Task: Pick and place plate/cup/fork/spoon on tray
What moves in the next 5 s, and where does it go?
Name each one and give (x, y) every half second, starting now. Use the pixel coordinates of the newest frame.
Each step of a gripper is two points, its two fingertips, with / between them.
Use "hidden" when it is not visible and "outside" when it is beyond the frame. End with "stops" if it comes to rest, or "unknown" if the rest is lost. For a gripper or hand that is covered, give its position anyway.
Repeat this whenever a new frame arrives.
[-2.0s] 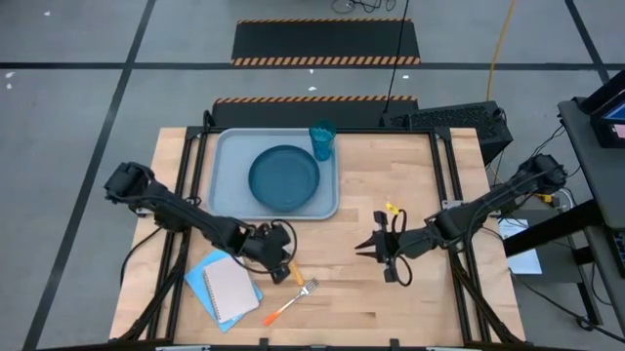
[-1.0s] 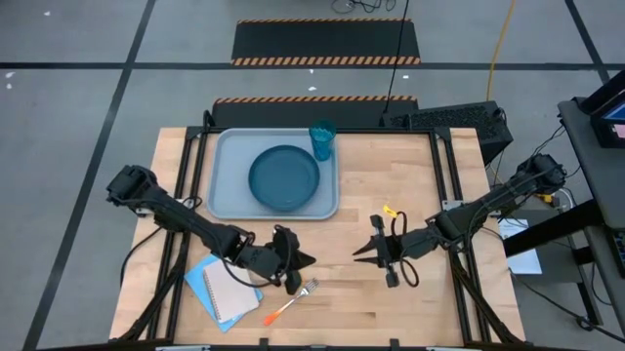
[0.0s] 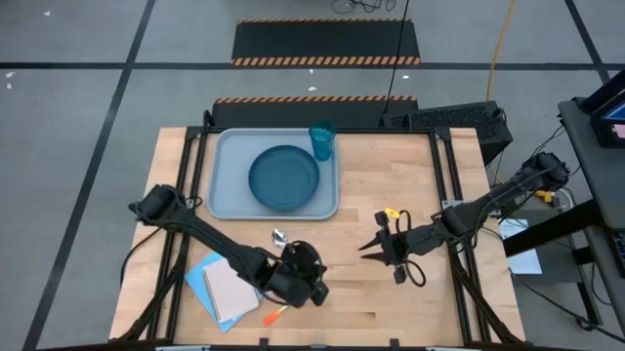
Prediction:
robot's left gripper: (327, 268)/(327, 268) (326, 270)/(326, 271) (317, 266)/(318, 266) (301, 260)/(307, 262) (309, 258)/(315, 261) (308, 257)/(315, 259) (292, 262)/(299, 262) (287, 258)/(294, 258) (286, 258)/(293, 258) (287, 260)/(290, 260) (281, 276)/(287, 277)

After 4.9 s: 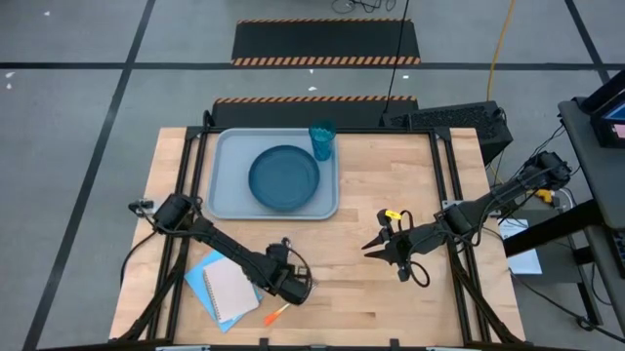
robot's left gripper: (282, 272)/(288, 273) (271, 283)/(282, 287) (301, 294)/(309, 300) (324, 292)/(330, 302) (324, 302)/(329, 313) (305, 300)/(311, 310) (296, 289)/(302, 299) (295, 291)/(301, 302) (296, 297)/(300, 304) (299, 298)/(299, 298) (301, 292)/(302, 293)

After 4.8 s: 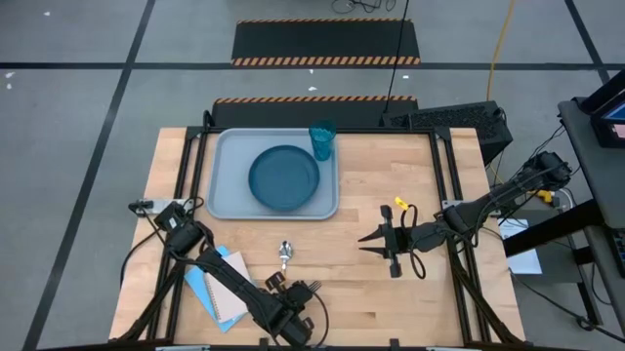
fork with orange handle: (293, 303) hidden hidden hidden hidden hidden (238, 181) (237, 181) (239, 180) (240, 183) (240, 185)
robot's left gripper: (299, 295)/(300, 296) (301, 281)/(302, 281) (287, 251)/(288, 252) (274, 229)/(275, 231) (273, 213)/(274, 214) (240, 178)/(242, 179) (236, 178)/(237, 178) (242, 172)/(243, 172) (241, 171)/(242, 171) (242, 178)/(244, 178) (244, 177)/(246, 177)
robot's right gripper: (359, 247)/(358, 241) (360, 247)/(359, 241) (362, 246)/(361, 240) (360, 237)/(359, 231) (359, 236)/(359, 231) (360, 236)/(359, 230) (358, 236)/(358, 230) (355, 235)/(355, 229) (355, 235)/(355, 229) (354, 234)/(354, 228) (351, 224)/(351, 218)

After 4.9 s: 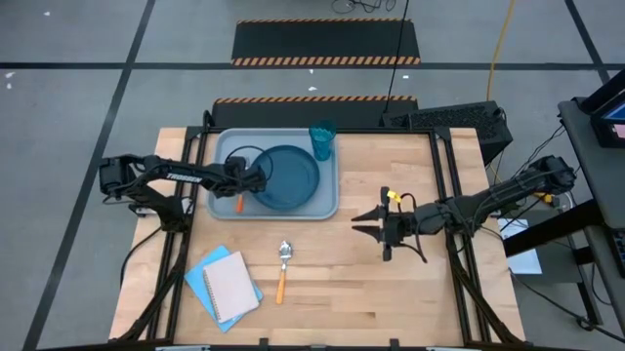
robot's left gripper: (244, 178)/(245, 178) (244, 176)/(245, 176) (244, 176)/(245, 176) (243, 177)/(247, 177) (242, 172)/(250, 173) (262, 178)/(267, 182) (283, 224)/(285, 232) (303, 255)/(305, 264) (306, 263)/(310, 272) (289, 273)/(296, 279) (297, 281)/(304, 288)
robot's right gripper: (351, 225)/(351, 219) (351, 224)/(351, 218) (351, 224)/(351, 218) (351, 224)/(351, 218) (351, 224)/(351, 218) (353, 228)/(353, 222) (356, 250)/(355, 244) (355, 261)/(355, 255) (354, 268)/(355, 262) (354, 267)/(354, 261) (359, 275)/(359, 269)

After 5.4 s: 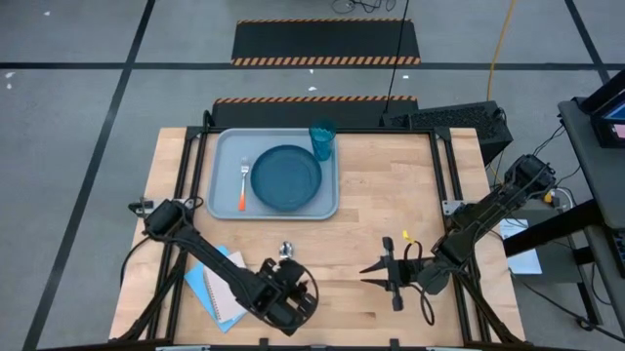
spoon with yellow-orange handle: (283, 272) (283, 272) (283, 272) (283, 272) (283, 272) hidden hidden hidden hidden hidden (228, 186)
robot's left gripper: (301, 275)/(308, 281) (314, 275)/(321, 281) (289, 270)/(297, 274) (281, 266)/(289, 270) (280, 268)/(288, 272) (284, 270)/(287, 271) (282, 267)/(284, 268) (277, 253)/(279, 255) (259, 223)/(262, 224) (242, 191)/(245, 192) (230, 184)/(233, 184)

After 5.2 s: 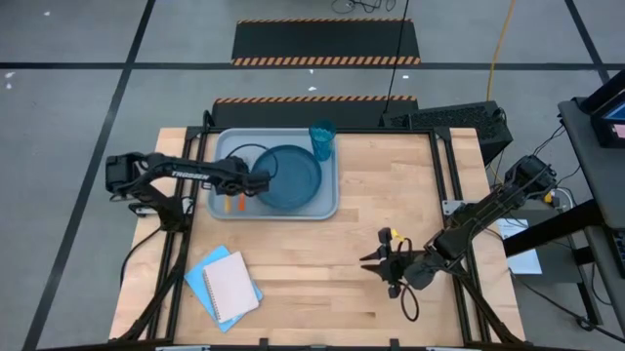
robot's left gripper: (230, 182)/(233, 183) (229, 178)/(232, 178) (228, 179)/(231, 179) (226, 181)/(231, 181) (223, 180)/(230, 182) (221, 184)/(228, 186) (227, 184)/(234, 186) (247, 181)/(254, 185) (266, 205)/(266, 206) (292, 233)/(292, 233) (283, 222)/(283, 223)
robot's right gripper: (360, 266)/(360, 260) (354, 250)/(354, 245) (351, 237)/(350, 232) (351, 236)/(350, 230) (351, 236)/(350, 230) (351, 236)/(350, 230) (351, 236)/(350, 230) (355, 233)/(355, 228) (369, 230)/(369, 229) (374, 234)/(374, 234) (378, 238)/(378, 238)

